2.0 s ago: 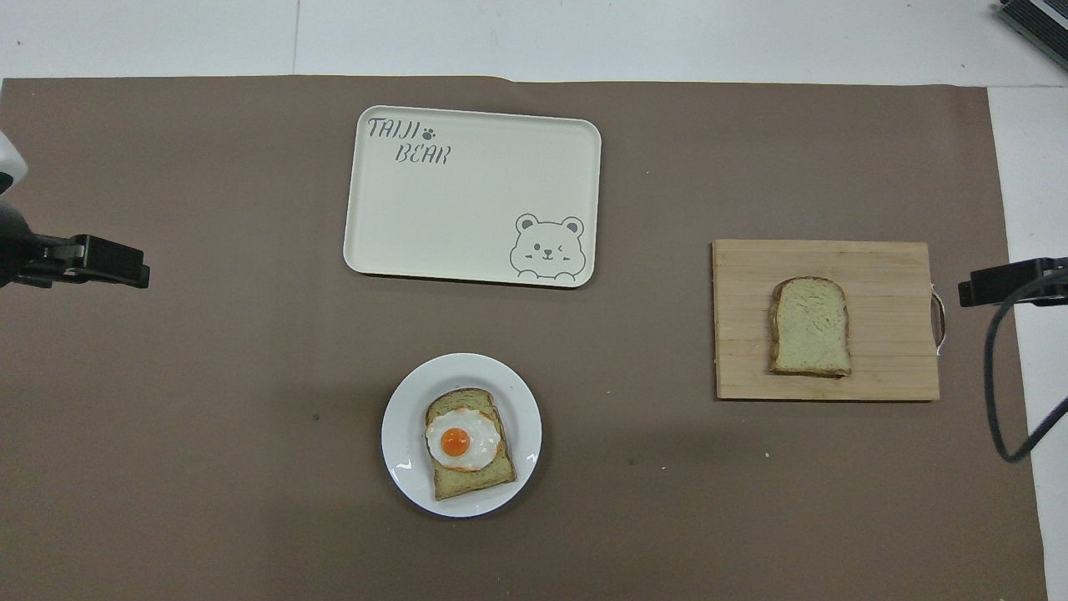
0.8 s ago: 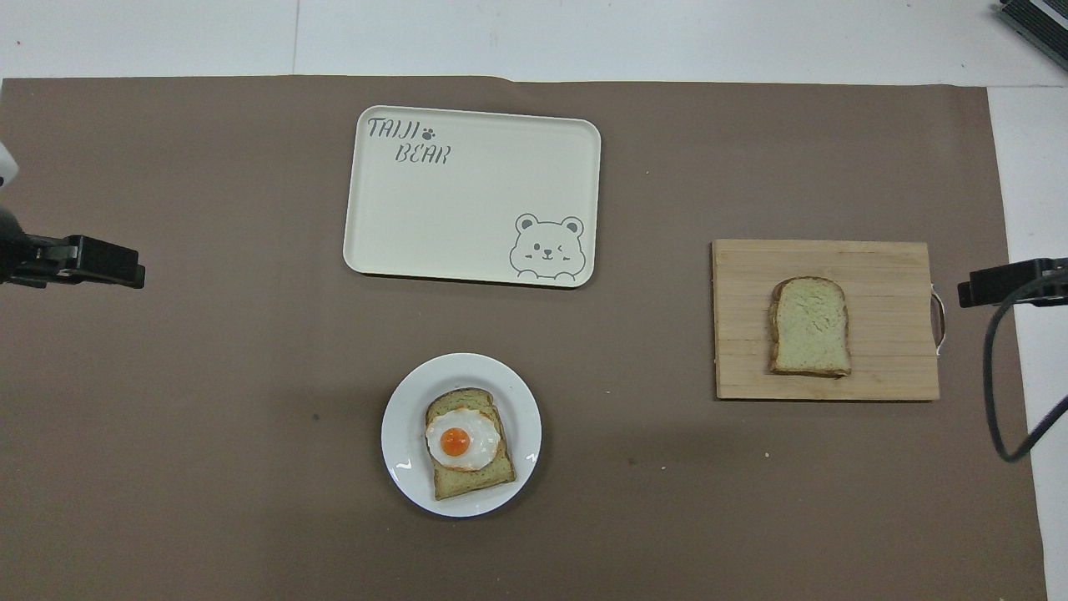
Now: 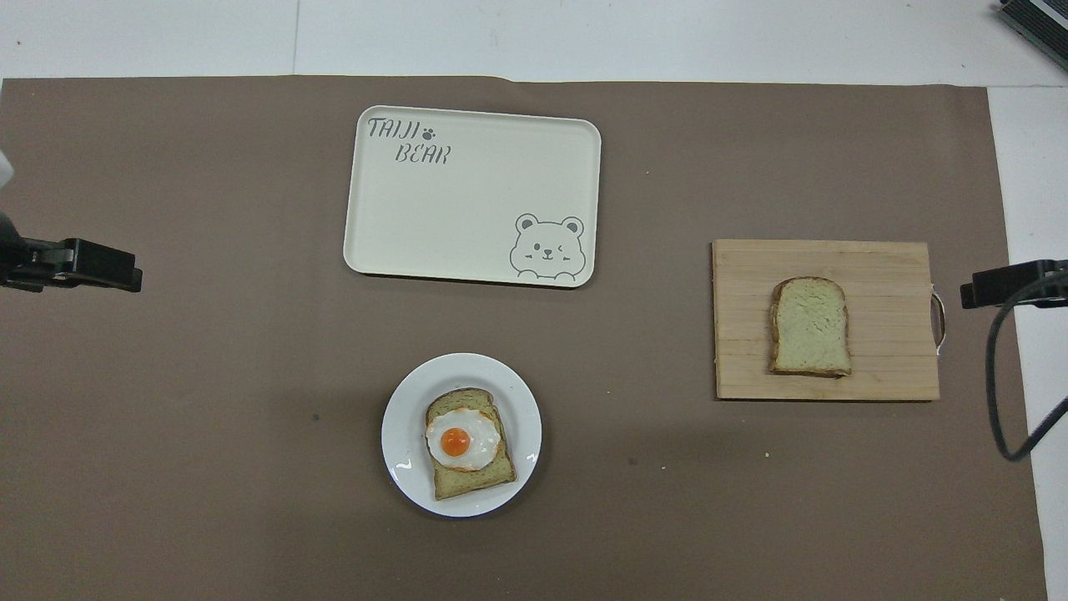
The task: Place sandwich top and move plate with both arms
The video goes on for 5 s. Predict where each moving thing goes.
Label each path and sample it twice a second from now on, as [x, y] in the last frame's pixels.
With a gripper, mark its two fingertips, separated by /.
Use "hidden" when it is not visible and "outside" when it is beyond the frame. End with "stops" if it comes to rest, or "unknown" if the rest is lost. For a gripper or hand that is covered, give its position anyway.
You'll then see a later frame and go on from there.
robot's right gripper: outside/[970, 295] [1066, 296]/[969, 299] [1002, 288]/[916, 291] [910, 267]/[841, 273] [880, 283]/[821, 287] [862, 303]/[811, 307] [844, 306]/[810, 308] [836, 305]/[819, 306] [831, 305]/[823, 305] [827, 294]/[819, 295] [809, 299]/[800, 300]

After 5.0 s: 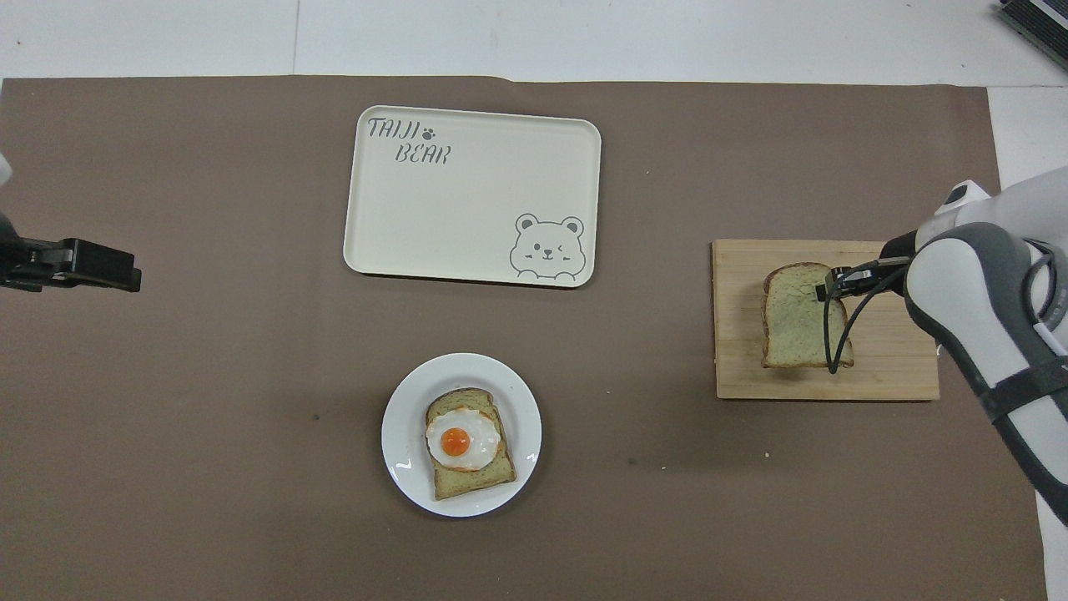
plain bread slice: [808, 316] [699, 343] [583, 384] [532, 406] [474, 452] [475, 448] [473, 444] stops
robot's left gripper: [130, 280]/[37, 281] [130, 280]/[37, 281] [130, 280]/[37, 281] [130, 280]/[37, 281] [130, 280]/[37, 281] [130, 280]/[37, 281] [130, 280]/[37, 281] [136, 280]/[44, 281] [257, 336]/[187, 336] [346, 377]/[293, 375] [398, 413]/[357, 410]
robot's right gripper: [805, 299]/[796, 300] [717, 316]/[708, 317] [619, 351]/[610, 351] [519, 397]/[509, 398] [487, 424]/[477, 426] [497, 423]/[488, 425] [503, 419]/[492, 420] [535, 403]/[485, 412] [610, 335]/[549, 344] [682, 335]/[618, 342] [747, 331]/[681, 332]

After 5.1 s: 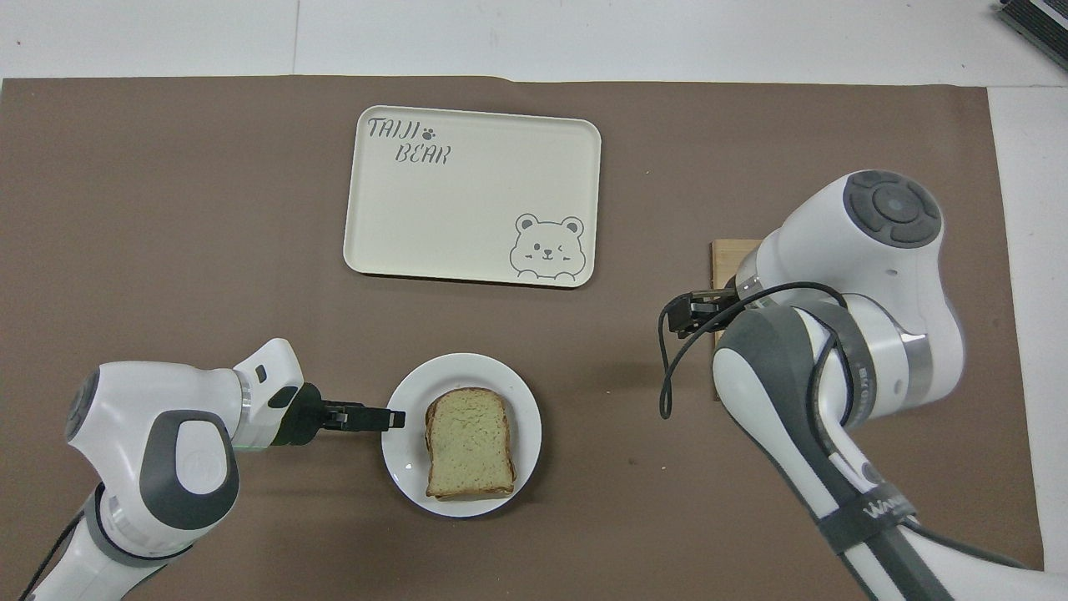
plain bread slice: [469, 442] [469, 443] [482, 447] [484, 444] [483, 416] [489, 321] [494, 232] [489, 202] stops
white round plate: [462, 434] [462, 434] [472, 437] [472, 433] [471, 409] [475, 316] [481, 229] [477, 199] stops
bread slice with fried egg: [469, 442] [469, 443] [479, 447] [479, 445] [478, 418] [482, 325] [489, 239] [484, 209] stops
robot's left gripper: [402, 419]/[363, 415] [418, 434]/[404, 431] [418, 434]/[415, 433] [413, 420]/[410, 420] [409, 374]/[406, 374] [413, 301]/[411, 302] [421, 235]/[419, 237] [420, 208]/[418, 210] [418, 201]/[415, 203] [384, 185]/[353, 196] [282, 207]/[217, 207]
robot's right gripper: [763, 328]/[696, 328] [828, 303]/[757, 296] [910, 286]/[836, 269] [959, 277]/[879, 263] [1001, 266]/[913, 251] [1059, 285]/[963, 267] outside/[993, 291] outside/[999, 293] outside/[1014, 301] outside/[1009, 303] outside/[981, 300]

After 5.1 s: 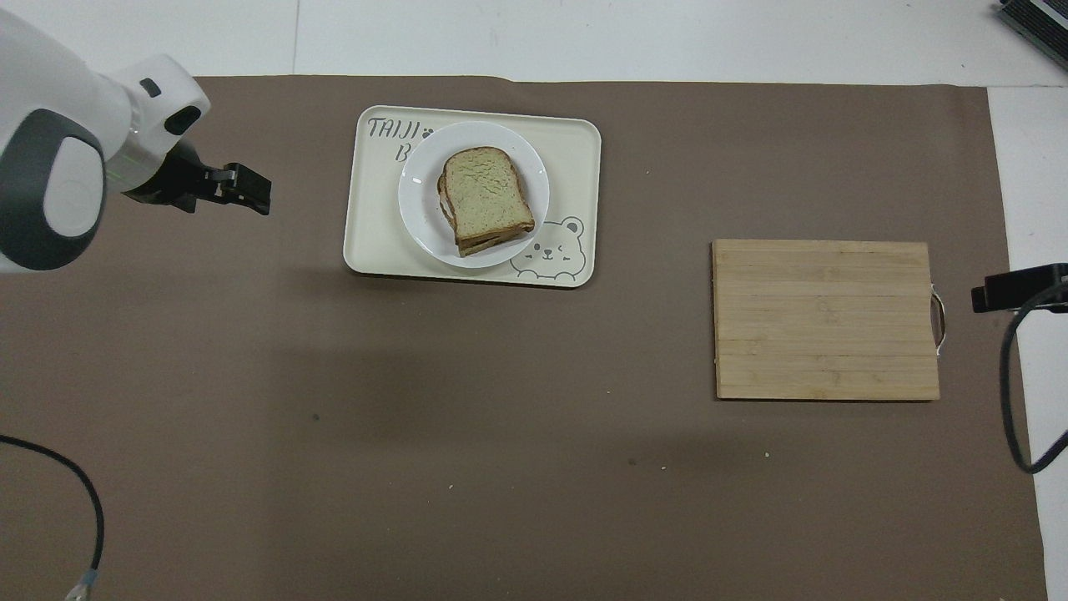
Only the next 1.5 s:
robot's left gripper: [258, 206]/[189, 205] [155, 228]/[69, 225] [110, 258]/[14, 255] [90, 260]/outside

